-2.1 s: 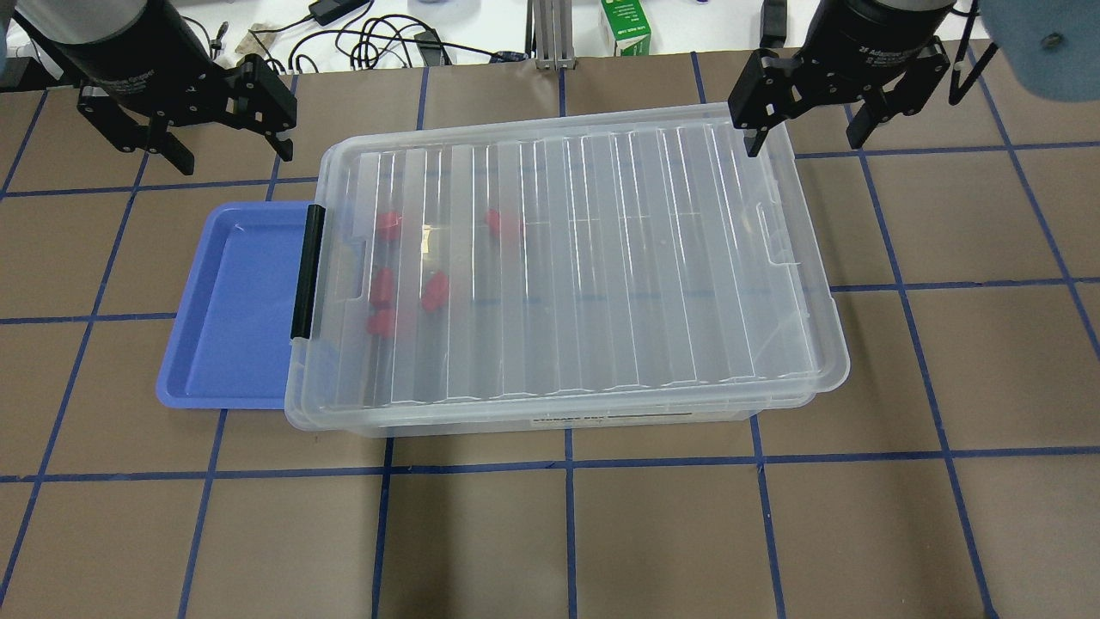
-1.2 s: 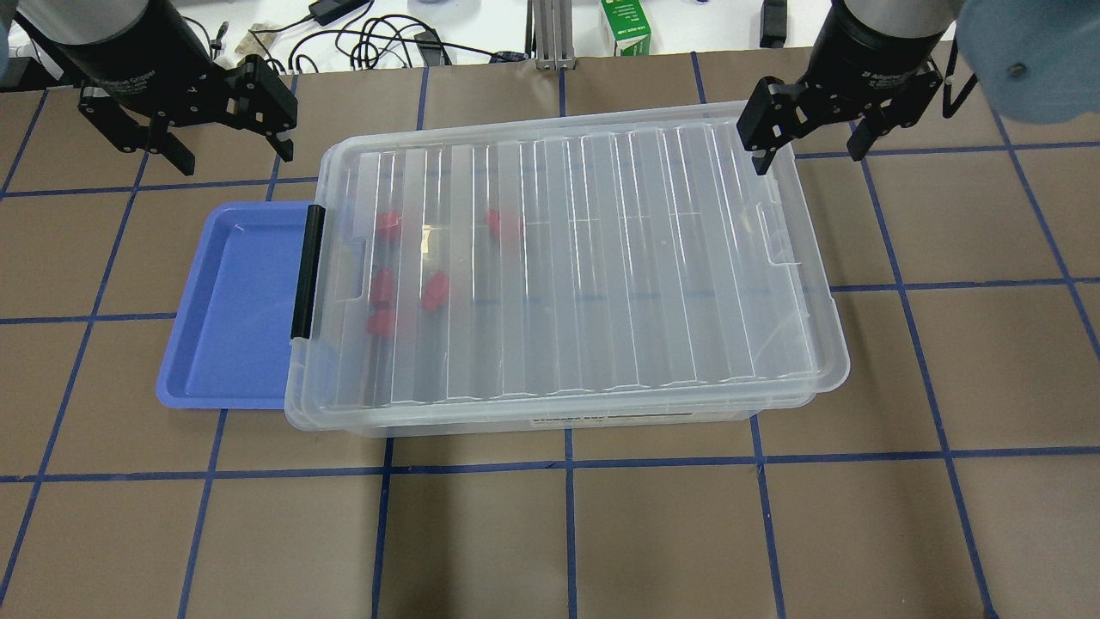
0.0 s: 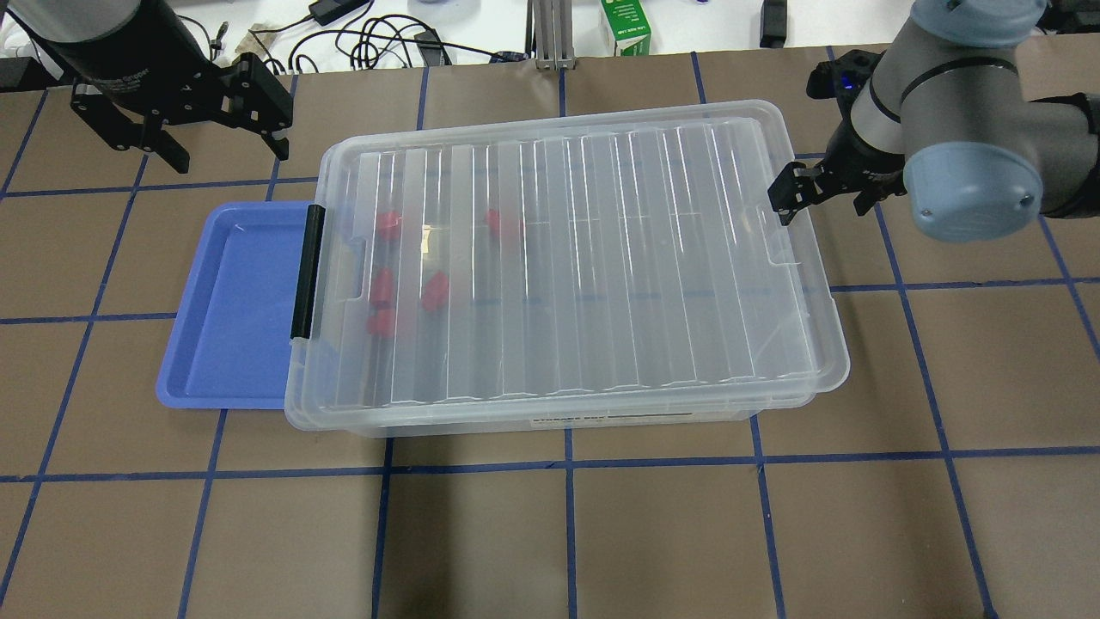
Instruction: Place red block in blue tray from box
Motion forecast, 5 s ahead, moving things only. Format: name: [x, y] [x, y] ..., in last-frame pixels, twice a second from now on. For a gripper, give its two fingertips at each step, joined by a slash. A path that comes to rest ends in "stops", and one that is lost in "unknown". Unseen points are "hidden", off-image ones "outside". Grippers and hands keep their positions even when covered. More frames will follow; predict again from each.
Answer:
clear plastic box lid: [562, 261] [610, 258] [664, 254] [709, 255] [734, 256] stops
robot's left gripper: [190, 165]/[282, 152] [191, 165]/[283, 152] [193, 166]/[284, 153] [240, 180]/[328, 171] [322, 232]/[397, 225] [363, 271]/[429, 271] [388, 286]/[446, 298] [397, 285]/[452, 297] [398, 286]/[453, 298] [407, 287]/[459, 295] [407, 280]/[459, 289]
robot's right gripper: [785, 218]/[855, 210] [821, 208]/[890, 200] [888, 210]/[958, 199] [935, 215]/[1006, 203] [959, 219]/[1030, 206] [959, 214]/[1031, 201] [968, 192]/[1041, 178] [1042, 125]/outside [1021, 127]/outside [820, 127]/[917, 123] [757, 139]/[850, 134]

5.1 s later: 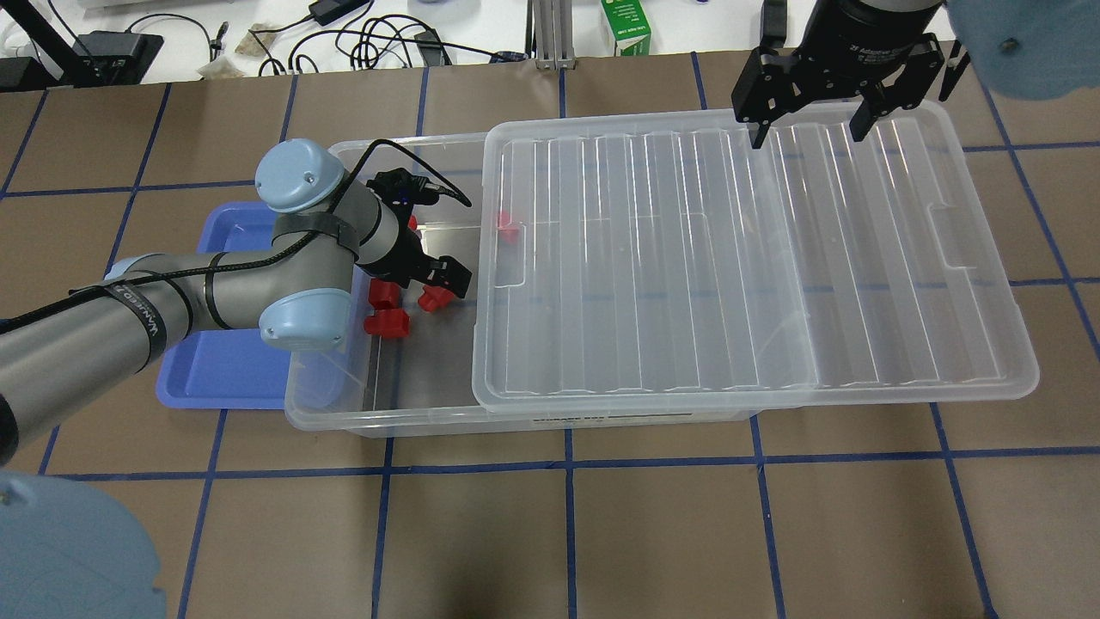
clear plastic box lid: [737, 254] [737, 254] [737, 254] [737, 254] [737, 254] [737, 254] [737, 254] [737, 254] [732, 254] [712, 254] [656, 256]
red block: [437, 296] [435, 296] [415, 285] [385, 269] [354, 253] [249, 240] [209, 271] [231, 294] [277, 299] stops
robot's left gripper: [407, 280]/[459, 288] [412, 280]/[459, 288] [426, 278]/[446, 282] [415, 257]/[436, 259] [359, 243]/[384, 244] [209, 236]/[237, 233] [179, 267]/[202, 263] [218, 289]/[239, 286] [196, 262]/[248, 253] [137, 208]/[205, 203] [161, 188]/[248, 193]
robot's right gripper: [757, 140]/[850, 134] [766, 141]/[860, 133] [768, 142]/[862, 135] [770, 140]/[863, 132] [846, 111]/[940, 101] [1019, 108]/outside [1092, 171]/outside [1030, 231]/outside [1007, 250]/[1078, 244] [965, 243]/[1035, 238] [903, 232]/[970, 224]

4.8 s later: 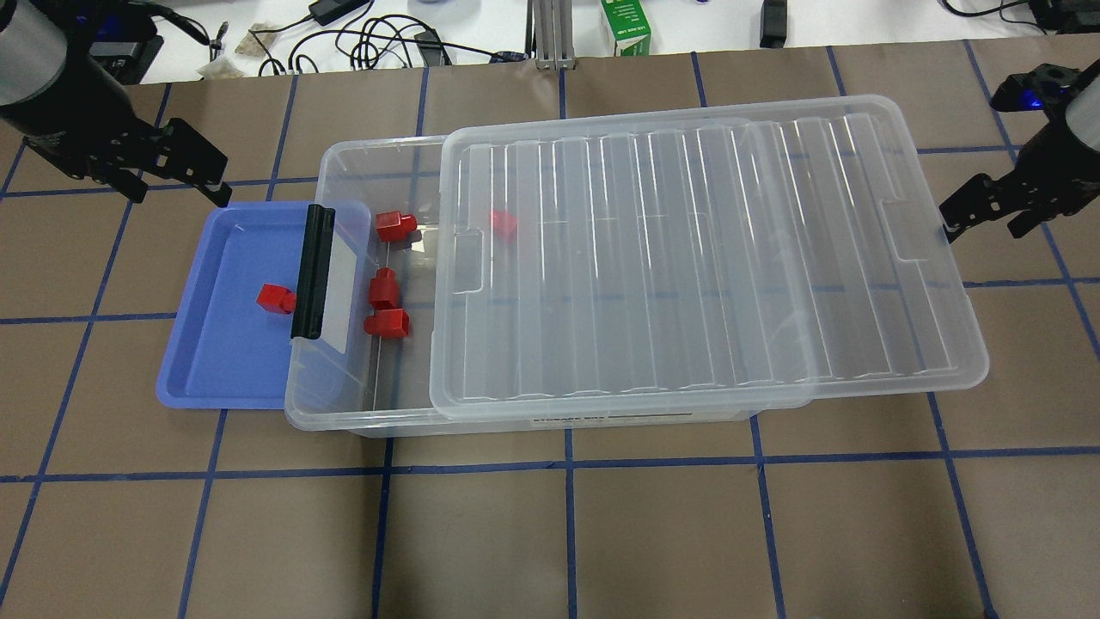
clear plastic box lid: [691, 254] [609, 259] [586, 260] [568, 261] [559, 261] stops
robot's left gripper: [147, 194]/[229, 199] [206, 182]/[296, 183] [222, 148]/[314, 146] [212, 151]/[303, 146] [227, 172]/[316, 169] stops
robot's right gripper: [935, 237]/[1003, 231] [860, 226]/[927, 217] [811, 224]/[877, 212] [813, 209]/[881, 196] [861, 152]/[944, 136] [867, 153]/[961, 142] [771, 157]/[866, 156] stops

